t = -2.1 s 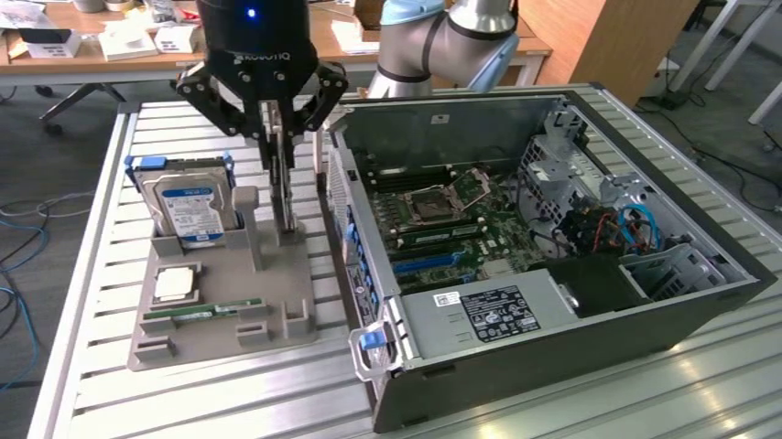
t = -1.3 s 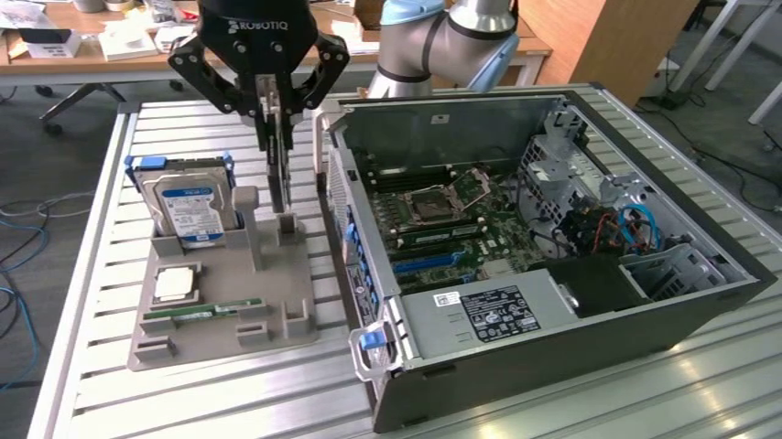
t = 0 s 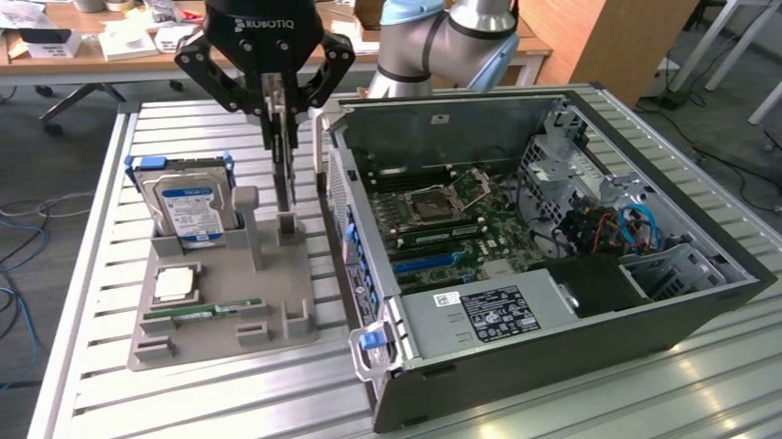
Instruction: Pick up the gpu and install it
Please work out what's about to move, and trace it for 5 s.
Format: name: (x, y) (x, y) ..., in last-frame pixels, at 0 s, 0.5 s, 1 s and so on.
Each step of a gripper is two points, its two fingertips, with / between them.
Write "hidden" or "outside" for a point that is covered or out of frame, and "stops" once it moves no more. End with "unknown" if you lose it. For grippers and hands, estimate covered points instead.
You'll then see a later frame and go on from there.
graphics card: (281, 145) (295, 144) (310, 142) (328, 141) (347, 140) (367, 138) (387, 137) (409, 135) (428, 134) (447, 133) (465, 131)
gripper: (291, 142)/(273, 143) (303, 141)/(285, 142) (317, 140)/(300, 141) (332, 138)/(315, 139) (351, 137)/(334, 137) (371, 135)/(354, 136) (392, 133)/(376, 134) (412, 131)/(397, 132) (431, 129)/(416, 130) (449, 128)/(434, 128) (466, 126)/(452, 127)

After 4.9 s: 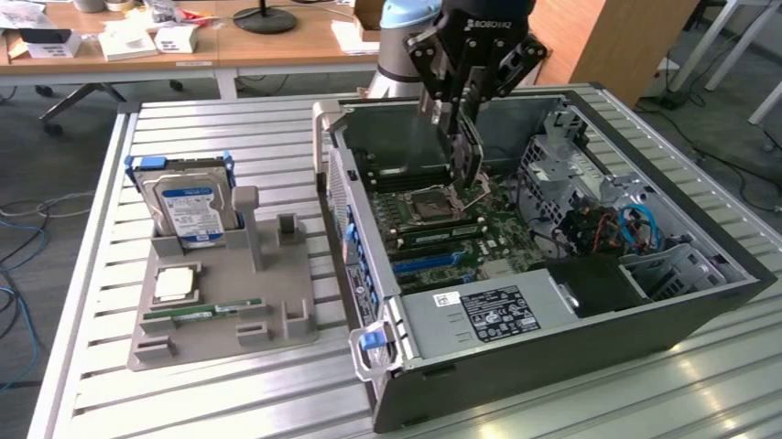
graphics card: (462, 132) (478, 130) (494, 129) (505, 128) (516, 128) (526, 126) (536, 125) (545, 124) (552, 123) stops
gripper: (463, 127)/(449, 127) (479, 125)/(465, 126) (493, 124)/(480, 124) (505, 123)/(491, 123) (517, 122)/(504, 122) (530, 120)/(517, 121) (540, 119)/(528, 120) (549, 119)/(536, 120) (557, 118)/(545, 119) stops

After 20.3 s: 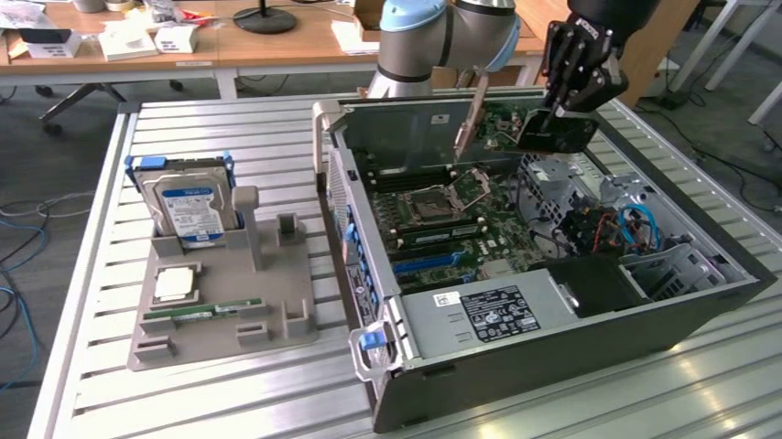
graphics card: (530, 126) (529, 126) (527, 128) (524, 130) (521, 133) (518, 138) (515, 142) (513, 145) (512, 147) (511, 150) (510, 154)
gripper: (544, 120)/(549, 128) (543, 121)/(548, 130) (540, 123)/(545, 131) (537, 124)/(542, 133) (534, 127)/(539, 136) (531, 131)/(536, 140) (527, 135)/(532, 144) (525, 137)/(531, 146) (525, 139)/(530, 147) (523, 142)/(528, 151) (522, 146)/(527, 154)

